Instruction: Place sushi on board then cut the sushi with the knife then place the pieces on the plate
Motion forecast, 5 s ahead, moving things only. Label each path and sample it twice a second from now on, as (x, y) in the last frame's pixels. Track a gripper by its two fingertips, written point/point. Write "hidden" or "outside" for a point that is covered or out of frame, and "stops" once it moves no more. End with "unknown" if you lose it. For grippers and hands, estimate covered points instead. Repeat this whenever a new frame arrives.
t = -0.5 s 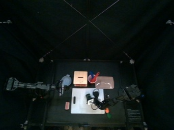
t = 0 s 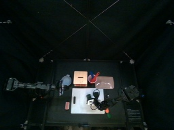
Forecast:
right gripper: (87, 100)/(91, 99) (87, 99)/(91, 96) (87, 97)/(91, 94) (87, 95)/(91, 92) (88, 93)/(91, 89) (89, 90)/(93, 86) (92, 88)/(96, 83) (94, 86)/(98, 79) (95, 81)/(99, 75) (96, 81)/(98, 75) (99, 76)/(98, 72)

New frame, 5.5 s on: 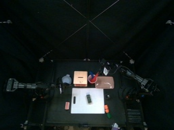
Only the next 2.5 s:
right gripper: (99, 75)/(97, 72) (99, 74)/(96, 73) (98, 75)/(95, 73) (97, 76)/(95, 74) stops

